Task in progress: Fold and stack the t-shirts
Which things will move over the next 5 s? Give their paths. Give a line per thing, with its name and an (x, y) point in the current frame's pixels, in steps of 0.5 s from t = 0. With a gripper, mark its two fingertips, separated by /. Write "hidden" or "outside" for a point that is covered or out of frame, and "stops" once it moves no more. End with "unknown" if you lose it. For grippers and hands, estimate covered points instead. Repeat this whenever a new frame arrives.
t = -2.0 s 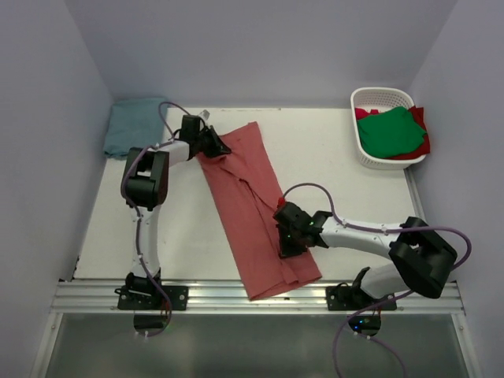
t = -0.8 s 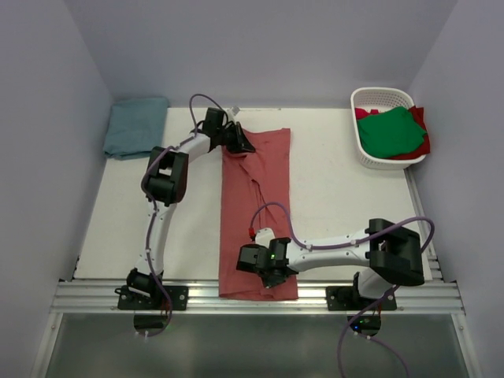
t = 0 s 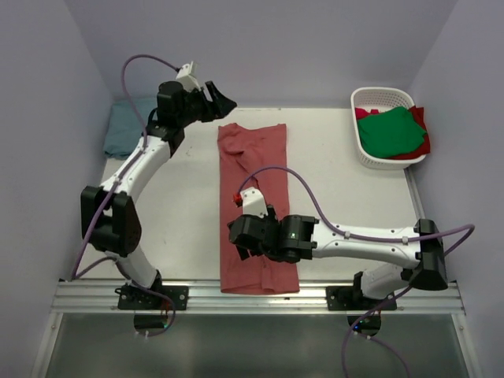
robot's left gripper: (221, 108)/(236, 106) (204, 195)/(215, 192) (203, 205)/(211, 203) stops
robot's right gripper: (242, 243)/(263, 232) (243, 148)/(243, 148) (238, 162)/(238, 162) (243, 156)/(246, 155) (244, 159)/(249, 157) (248, 158)/(248, 158) (240, 151)/(248, 150) (241, 161)/(246, 160) (244, 162)/(244, 162) (241, 161)/(241, 161) (236, 167)/(238, 167)

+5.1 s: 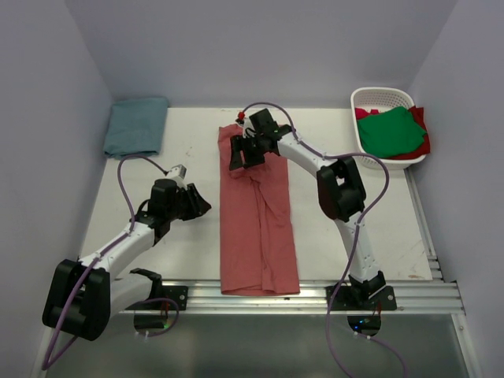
salmon-red t-shirt: (257, 213) (257, 213) (257, 213) (257, 213) (257, 213) (257, 213) (257, 213) (256, 213) (255, 213) (253, 201) (252, 188)
robot's left gripper: (201, 208)/(210, 206) (211, 176)/(211, 176) (211, 140)/(222, 136) (211, 169)/(222, 165) (214, 255)/(226, 253) (212, 281)/(225, 279) (224, 281)/(237, 281) (228, 281)/(237, 282) (229, 281)/(229, 281) (227, 262)/(227, 262) (224, 230)/(224, 230)
robot's right gripper: (231, 169)/(244, 167) (253, 148)/(254, 148) (285, 130)/(301, 133) (293, 166)/(308, 170) (292, 247)/(309, 248) (296, 269)/(312, 272) (293, 278)/(304, 281) (292, 282)/(296, 283) (291, 279)/(291, 279) (287, 254)/(287, 254) (286, 229)/(286, 229)

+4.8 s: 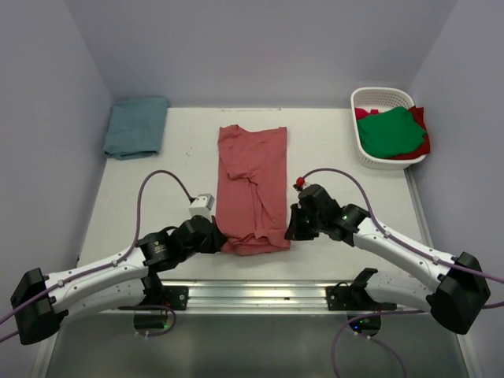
salmon-red t-shirt: (252, 191) (251, 182) (249, 178) (249, 175) (250, 171) stops
robot's left gripper: (225, 238)/(225, 238) (222, 213)/(222, 213) (216, 198)/(216, 198) (222, 179)/(222, 179) (222, 163)/(226, 163) (206, 155)/(228, 154) (239, 184)/(239, 184) (259, 198)/(259, 198) (259, 201)/(259, 201) (253, 202)/(253, 202) (252, 207)/(252, 207)
robot's right gripper: (286, 236)/(286, 236) (283, 213)/(283, 213) (276, 191)/(276, 191) (281, 181)/(281, 181) (275, 163)/(285, 163) (278, 166)/(295, 166) (257, 168)/(257, 168) (252, 171)/(252, 171) (251, 177)/(251, 177) (245, 165)/(245, 165) (260, 140)/(260, 140)

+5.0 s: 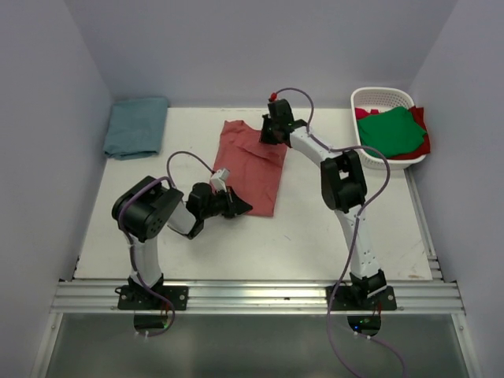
salmon-red t-shirt: (249, 169) (248, 172) (247, 172) (248, 174) (250, 183) (252, 192) (253, 195) stops
robot's left gripper: (252, 207)/(252, 207) (254, 216)/(254, 216) (255, 223)/(255, 223) (254, 190)/(254, 190) (253, 203)/(253, 203) (252, 221)/(252, 221) (276, 231)/(276, 231) (223, 210)/(239, 211) (210, 239)/(226, 242) (210, 238)/(224, 239) (201, 235)/(218, 234)
robot's right gripper: (260, 140)/(260, 140) (266, 132)/(266, 132) (258, 179)/(258, 179) (253, 172)/(253, 172) (265, 163)/(265, 163) (279, 152)/(279, 152) (300, 150)/(300, 150) (286, 226)/(299, 226) (282, 241)/(292, 243) (273, 237)/(281, 239) (273, 237)/(280, 239)

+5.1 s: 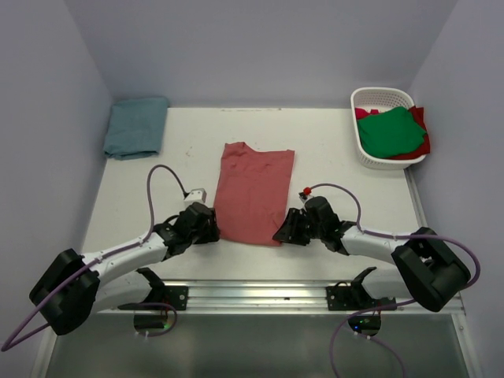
salmon-red t-shirt: (254, 196) (252, 207) (250, 217) (253, 213) (253, 202) (248, 182) (250, 168) (253, 174) (274, 235) (263, 218) (260, 203)
robot's left gripper: (202, 233)/(218, 231) (231, 228)/(231, 228) (233, 261)/(233, 261) (230, 239)/(230, 239) (221, 214)/(221, 214) (214, 171)/(214, 171) (226, 142)/(226, 142) (234, 172)/(234, 172) (253, 230)/(253, 230) (228, 200)/(228, 200) (244, 185)/(244, 185)
robot's right gripper: (273, 238)/(280, 239) (280, 242)/(280, 242) (295, 246)/(295, 246) (301, 236)/(301, 236) (288, 201)/(288, 201) (278, 159)/(278, 159) (274, 148)/(274, 148) (278, 163)/(278, 163) (285, 209)/(285, 209) (292, 197)/(292, 197) (293, 196)/(293, 196)

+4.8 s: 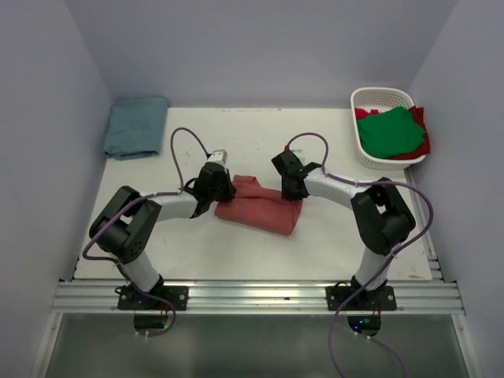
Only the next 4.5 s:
salmon-red t-shirt: (259, 206) (261, 199) (267, 192) (271, 211) (286, 235) (281, 235) (278, 235) (277, 231) (275, 225) (275, 225)
robot's left gripper: (235, 190)/(235, 190) (246, 177)/(246, 177) (265, 170)/(265, 170) (257, 185)/(257, 185) (260, 225)/(260, 225) (245, 215)/(253, 215) (243, 218)/(256, 217) (247, 219)/(258, 219) (259, 214)/(268, 215) (236, 207)/(244, 207)
robot's right gripper: (291, 197)/(291, 197) (292, 196)/(292, 196) (292, 195)/(292, 195) (307, 197)/(307, 197) (306, 196)/(323, 198) (299, 208)/(299, 208) (292, 220)/(292, 220) (284, 209)/(284, 209) stops

